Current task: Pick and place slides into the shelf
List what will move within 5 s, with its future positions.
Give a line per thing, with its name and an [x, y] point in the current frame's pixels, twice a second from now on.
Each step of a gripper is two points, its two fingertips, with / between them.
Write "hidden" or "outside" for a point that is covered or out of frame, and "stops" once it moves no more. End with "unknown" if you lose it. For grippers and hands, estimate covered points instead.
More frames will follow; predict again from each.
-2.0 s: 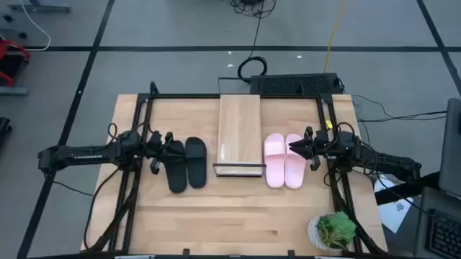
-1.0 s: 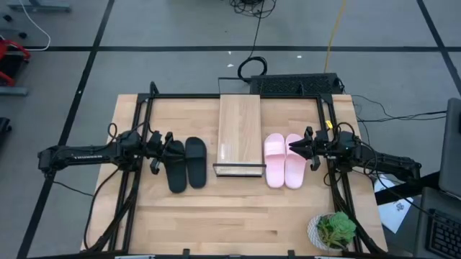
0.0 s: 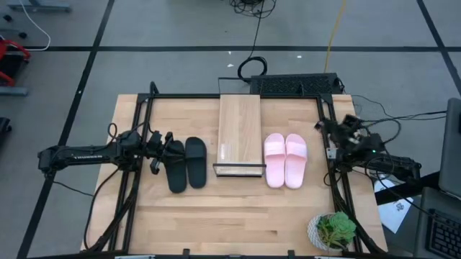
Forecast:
robot's left gripper: [186, 155]/[185, 157] [182, 138]/[181, 140] [167, 120]/[165, 122] [167, 135]/[167, 137] [161, 163]/[162, 165] [164, 157]/[165, 160] [164, 159]/[166, 164] [162, 157]/[168, 165] [165, 161]/[170, 170] [166, 150]/[171, 159] [175, 146]/[177, 151]
robot's right gripper: [326, 122]/[323, 120] [357, 114]/[354, 111] [350, 110]/[348, 107] [354, 110]/[352, 107] [354, 109]/[352, 107] [351, 106]/[349, 103] [349, 106]/[347, 103] stops

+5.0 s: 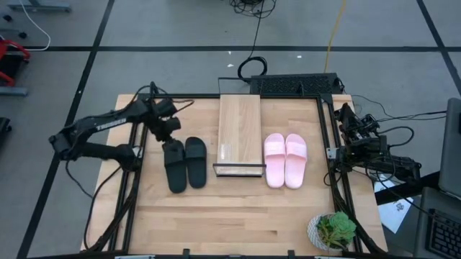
black slide sandal: [175, 166] [175, 166] [175, 166] [175, 167] [176, 171] [177, 172] [161, 165] [169, 109] [199, 85] [233, 104] [236, 130]
robot's left gripper: [174, 146]/[177, 151] [174, 148]/[178, 152] [174, 147]/[177, 152] [174, 153]/[177, 158] [176, 157]/[178, 160] [176, 159]/[176, 159] [162, 151]/[162, 151] [167, 101]/[167, 101] [190, 74]/[190, 74] [222, 94]/[222, 94] [230, 121]/[230, 121]

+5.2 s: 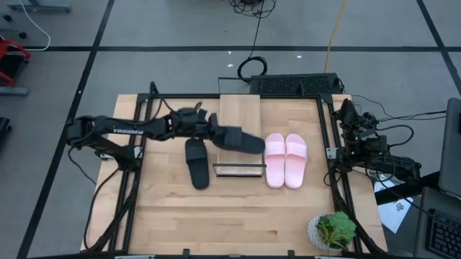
black slide sandal: [238, 140] [235, 148] [233, 154] [234, 154] [236, 154] [240, 155] [243, 156] [246, 157] [248, 162] [247, 165] [247, 166]
robot's left gripper: [228, 130]/[228, 130] [226, 146]/[226, 146] [225, 144]/[225, 144] [225, 145]/[225, 145] [224, 149]/[224, 149] [233, 148]/[233, 148] [235, 144]/[235, 144] [235, 149]/[235, 149] [240, 156]/[240, 156] [235, 162]/[235, 162] [232, 163]/[232, 163]

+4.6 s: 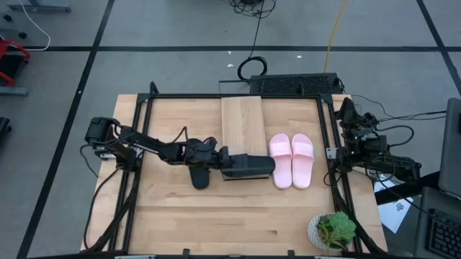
robot's left gripper: [235, 162]/[235, 162] [232, 163]/[232, 163] [232, 160]/[234, 159] [221, 156]/[224, 155] [200, 149]/[204, 150] [192, 146]/[195, 148] [192, 146]/[194, 147] [191, 145]/[193, 146] [191, 147]/[194, 149] [195, 154]/[197, 155] [194, 157]/[196, 158]

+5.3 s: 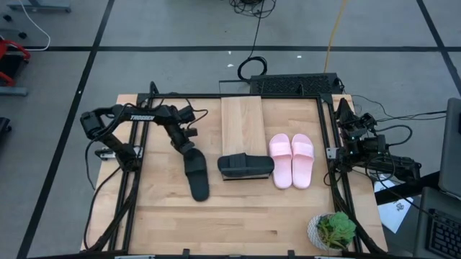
black slide sandal: [197, 174] [197, 178] [199, 180] [192, 166] [182, 146] [185, 110] [211, 95] [239, 109] [248, 124] [248, 133] [246, 136]
robot's left gripper: [190, 160]/[192, 161] [189, 166]/[190, 167] [191, 167]/[191, 167] [188, 152]/[188, 152] [176, 141]/[176, 141] [170, 106]/[170, 106] [200, 90]/[200, 90] [235, 107]/[235, 107] [241, 121]/[241, 121] [239, 134]/[239, 134] [236, 138]/[236, 138]

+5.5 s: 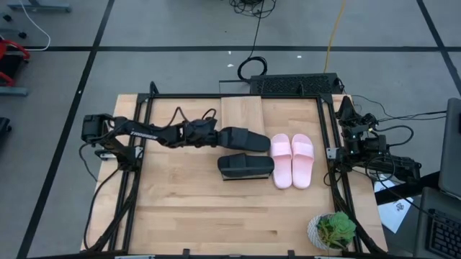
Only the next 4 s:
robot's left gripper: [232, 138]/[232, 138] [232, 141]/[232, 141] [228, 144]/[230, 145] [226, 142]/[228, 143] [226, 137]/[229, 137] [219, 130]/[222, 130] [196, 119]/[199, 119] [189, 122]/[191, 122] [188, 120]/[191, 121]
robot's right gripper: [347, 97]/[345, 96] [347, 97]/[345, 96] [347, 97]/[345, 96] [347, 97]/[345, 96] [347, 97]/[345, 96] [336, 103]/[335, 101] [310, 139]/[307, 138] [296, 152]/[295, 152] [298, 148]/[297, 148]

